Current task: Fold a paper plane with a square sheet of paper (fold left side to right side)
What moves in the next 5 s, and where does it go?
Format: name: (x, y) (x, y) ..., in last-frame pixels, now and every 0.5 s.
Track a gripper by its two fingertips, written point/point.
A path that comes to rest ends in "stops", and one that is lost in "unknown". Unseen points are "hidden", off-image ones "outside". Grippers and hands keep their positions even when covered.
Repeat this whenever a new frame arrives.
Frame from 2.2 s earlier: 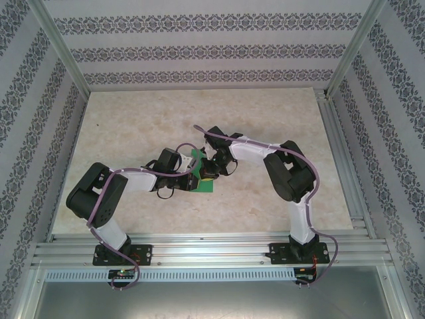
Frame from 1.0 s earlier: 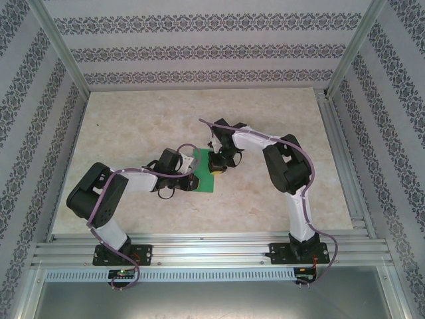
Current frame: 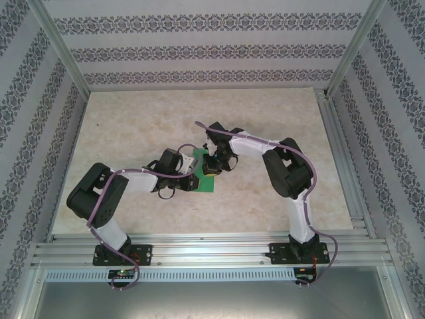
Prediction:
robot's left gripper: (197, 184)/(199, 185) (194, 185)/(197, 185) (201, 183)/(202, 183) (204, 182)/(204, 182) (201, 184)/(202, 184) (194, 190)/(194, 190) (190, 188)/(190, 188) (201, 182)/(201, 182) (195, 188)/(195, 188) (185, 176)/(194, 174) (191, 178)/(199, 175)
robot's right gripper: (205, 175)/(206, 175) (207, 176)/(207, 176) (207, 176)/(208, 176) (207, 176)/(207, 176) (207, 176)/(208, 176) (207, 176)/(208, 176) (207, 176)/(208, 176) (207, 176)/(208, 176) (207, 176)/(208, 176) (208, 170)/(213, 170) (212, 171)/(217, 171)

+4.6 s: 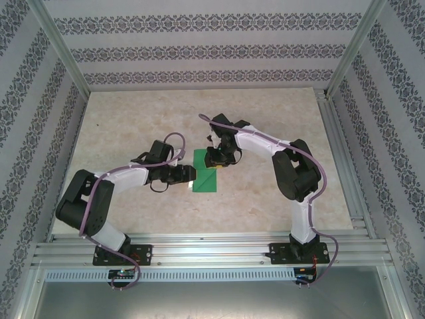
green paper sheet: (205, 171) (205, 171) (207, 169) (196, 155) (188, 159) (189, 165) (189, 166) (209, 146) (213, 146) (211, 152) (208, 160)
robot's left gripper: (186, 179)/(196, 177) (193, 176)/(200, 174) (199, 172)/(199, 172) (191, 150)/(192, 150) (185, 164)/(185, 164) (183, 164)/(183, 164) (183, 165)/(184, 163) (146, 143)/(164, 130) (167, 167)/(182, 157) (183, 167)/(190, 154) (195, 177)/(202, 164)
robot's right gripper: (208, 168)/(214, 168) (214, 173)/(219, 173) (217, 170)/(223, 171) (214, 169)/(228, 158) (187, 190)/(197, 167) (188, 176)/(193, 166) (190, 173)/(190, 173) (217, 150)/(217, 150) (236, 153)/(236, 153) (226, 157)/(226, 157) (222, 167)/(222, 167)

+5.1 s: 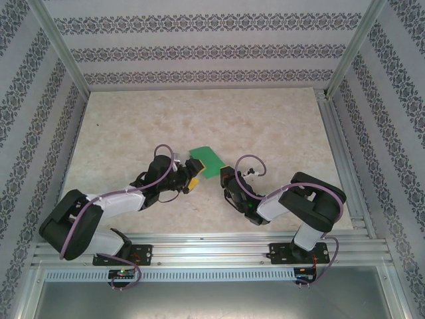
robot's left gripper: (198, 180)/(205, 167) (207, 180)/(209, 175) (208, 175)/(208, 175) (205, 182)/(206, 181) (204, 183)/(204, 183) (204, 184)/(204, 184) (204, 183)/(204, 183) (192, 177)/(198, 167) (195, 155)/(198, 152) (205, 163)/(207, 162) (205, 164)/(207, 162)
robot's right gripper: (221, 168)/(221, 168) (222, 170)/(222, 170) (225, 172)/(226, 179) (247, 162)/(258, 166) (214, 197)/(221, 186) (206, 197)/(210, 188) (204, 189)/(205, 187) stops

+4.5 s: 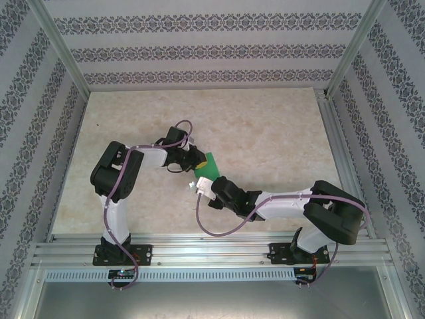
robot's right gripper: (207, 189)/(207, 189) (205, 189)/(206, 187) (210, 184)/(210, 184) (208, 177)/(208, 177) (212, 175)/(212, 175) (214, 173)/(214, 173) stops

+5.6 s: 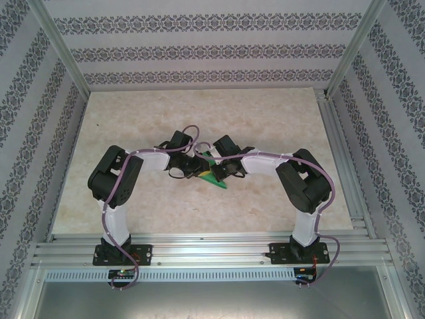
robot's left gripper: (210, 172)/(211, 171) (208, 175)/(209, 175) (209, 176)/(210, 176) (210, 176)/(210, 176) (210, 176)/(210, 176) (210, 176)/(210, 176) (210, 176)/(210, 176) (210, 176)/(210, 176) (210, 176)/(210, 176) (202, 168)/(208, 167) (216, 183)/(216, 183)
robot's right gripper: (216, 173)/(216, 173) (216, 173)/(216, 173) (217, 162)/(221, 161) (214, 183)/(214, 183) (211, 183)/(211, 183) (216, 184)/(216, 184) (224, 189)/(224, 189) (231, 185)/(231, 185) (223, 188)/(223, 188) stops

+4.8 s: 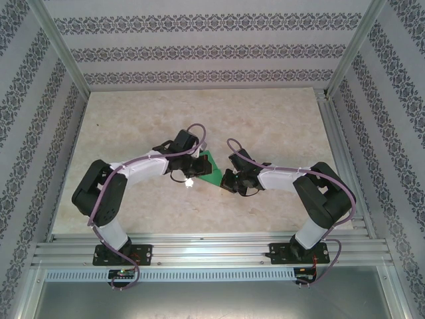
robot's left gripper: (211, 172)/(212, 172) (217, 186)/(217, 186) (217, 185)/(217, 185) (213, 183)/(214, 183) (202, 179)/(202, 179) (190, 175)/(191, 175) (170, 166)/(178, 162) (182, 175)/(190, 168) (191, 175)/(198, 168) (194, 175)/(202, 168) (198, 175)/(203, 171)
robot's right gripper: (222, 188)/(222, 188) (222, 188)/(222, 188) (222, 188)/(222, 188) (222, 188)/(222, 188) (221, 188)/(221, 188) (221, 187)/(221, 187) (221, 180)/(226, 181) (219, 174)/(221, 175) stops

